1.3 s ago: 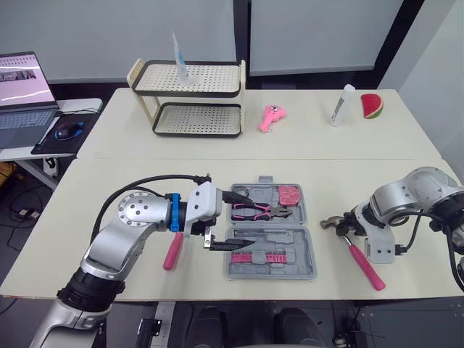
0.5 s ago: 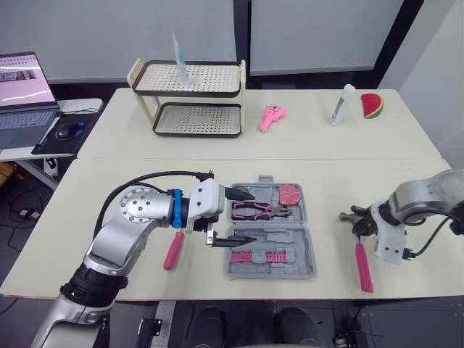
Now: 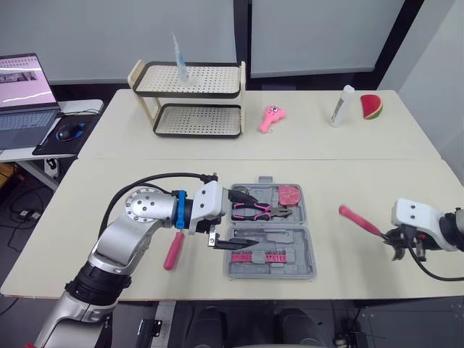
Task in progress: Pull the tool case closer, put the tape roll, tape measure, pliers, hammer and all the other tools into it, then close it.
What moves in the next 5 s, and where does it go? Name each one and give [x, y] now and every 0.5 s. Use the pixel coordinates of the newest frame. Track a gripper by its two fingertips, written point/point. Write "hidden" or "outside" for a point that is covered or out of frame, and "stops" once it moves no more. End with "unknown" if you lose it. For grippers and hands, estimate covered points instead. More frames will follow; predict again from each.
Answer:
pink-handled hammer: [374, 231] [365, 231] [356, 231] [349, 231] [349, 231] [349, 231] [349, 231] [338, 230] [288, 239] [275, 246] [272, 246]
left gripper: [258, 201]/[260, 242] [258, 202]/[260, 243] [259, 202]/[260, 244] [260, 203]/[260, 244] [263, 204]/[263, 245] [264, 203]/[264, 245] [265, 203]/[264, 245] [252, 200]/[252, 242] [210, 211]/[207, 254] [205, 220]/[202, 264] [206, 220]/[202, 264]
right gripper: [384, 241]/[386, 233] [373, 238]/[383, 232] [362, 235]/[379, 230] [353, 234]/[376, 229] [349, 238]/[375, 230] [345, 241]/[363, 230] [347, 241]/[357, 232] [344, 239]/[350, 232] [302, 241]/[303, 235] [286, 247]/[286, 240] [281, 246]/[282, 239]

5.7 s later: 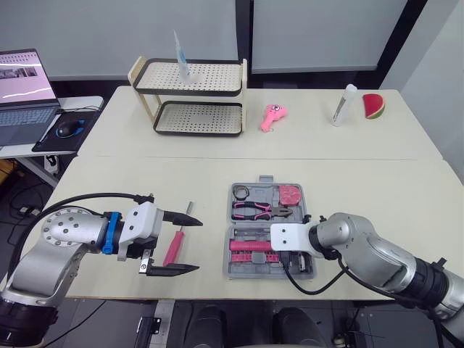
left gripper: [204, 224]/[200, 268] [205, 223]/[201, 267] [206, 222]/[203, 266] [208, 220]/[204, 263] [207, 218]/[204, 261] [189, 215]/[190, 253] [123, 200]/[137, 227] [113, 209]/[131, 234] [118, 240]/[141, 261] [137, 241]/[167, 251] [156, 243]/[193, 242]
right gripper: [279, 249]/[279, 241] [274, 245]/[274, 236] [268, 242]/[268, 231] [265, 240]/[266, 237] [266, 243]/[266, 240] [282, 238]/[283, 231] [345, 228]/[350, 206] [340, 229]/[347, 197] [278, 230]/[278, 187] stops

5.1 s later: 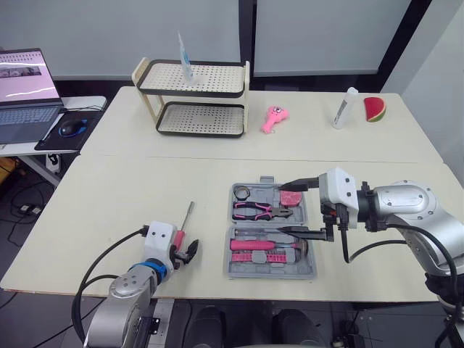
pink-handled screwdriver: [178, 236] [180, 233] [210, 239] [261, 259] [275, 269] [276, 266] [274, 269] stops
left gripper: [160, 243]/[198, 240] [173, 231]/[187, 234] [202, 236]/[211, 245] [252, 253]/[256, 268] [266, 262]/[270, 276] [269, 260]/[273, 273] [271, 258]/[274, 273] [272, 261]/[273, 264] [261, 259]/[261, 263] [243, 249]/[244, 253] [241, 236]/[242, 240]
right gripper: [277, 229]/[278, 188] [278, 231]/[279, 191] [287, 237]/[289, 198] [302, 249]/[303, 210] [305, 263]/[306, 223] [305, 263]/[305, 223] [305, 262]/[306, 222] [307, 264]/[308, 224] [311, 259]/[314, 222] [316, 244]/[321, 213] [312, 236]/[315, 218]

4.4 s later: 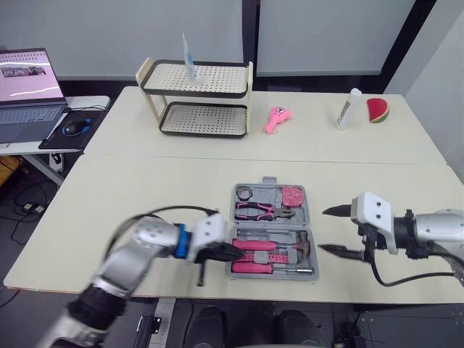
pink-handled hammer: [273, 246] [273, 246] [273, 246] [273, 250] [274, 255] [274, 260] [275, 262] stops
pink-handled screwdriver: [273, 269] [273, 269] [273, 269] [273, 272] [274, 278] [274, 284] [275, 287] stops
grey tool case: [273, 231] [273, 231] [273, 231] [274, 234] [275, 239] [275, 243] [275, 245] stops
pink and black pliers: [265, 212] [265, 212] [265, 212] [266, 214] [267, 218] [267, 222] [267, 224] stops
pink tape measure: [292, 196] [293, 196] [293, 196] [294, 199] [296, 203] [297, 207] stops
black tape roll: [245, 193] [245, 193] [245, 193] [245, 195] [246, 198] [247, 202] stops
left gripper: [244, 252]/[244, 256] [241, 239]/[242, 243] [239, 226]/[240, 229] [239, 224]/[240, 227] [239, 228]/[240, 231] [240, 232]/[241, 235] [234, 235]/[235, 238] [222, 240]/[224, 243] [210, 244]/[212, 247] [246, 272]/[247, 275] [271, 277]/[271, 281]
right gripper: [317, 246]/[322, 212] [313, 238]/[316, 217] [310, 230]/[311, 222] [309, 230]/[309, 227] [310, 234]/[310, 231] [311, 239]/[311, 236] [314, 237]/[316, 233] [321, 228]/[325, 223] [328, 220]/[333, 214] [323, 212]/[326, 210] [315, 209]/[317, 207]

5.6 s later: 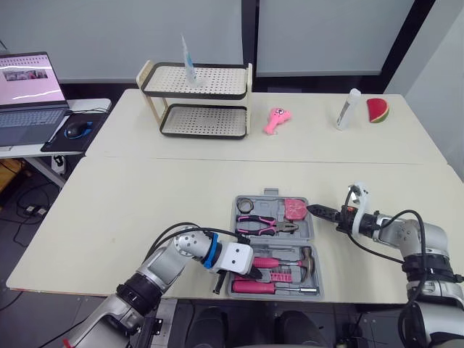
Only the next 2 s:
grey tool case: [275, 246] [274, 248] [273, 246] [274, 248] [278, 268]
left gripper: [262, 274]/[262, 278] [262, 275]/[262, 279] [253, 276]/[253, 280] [234, 273]/[234, 277] [179, 254]/[180, 257]
right gripper: [306, 208]/[308, 206] [291, 195]/[293, 193] [293, 186]/[295, 184] [302, 191]/[304, 187] [325, 249]/[321, 237]

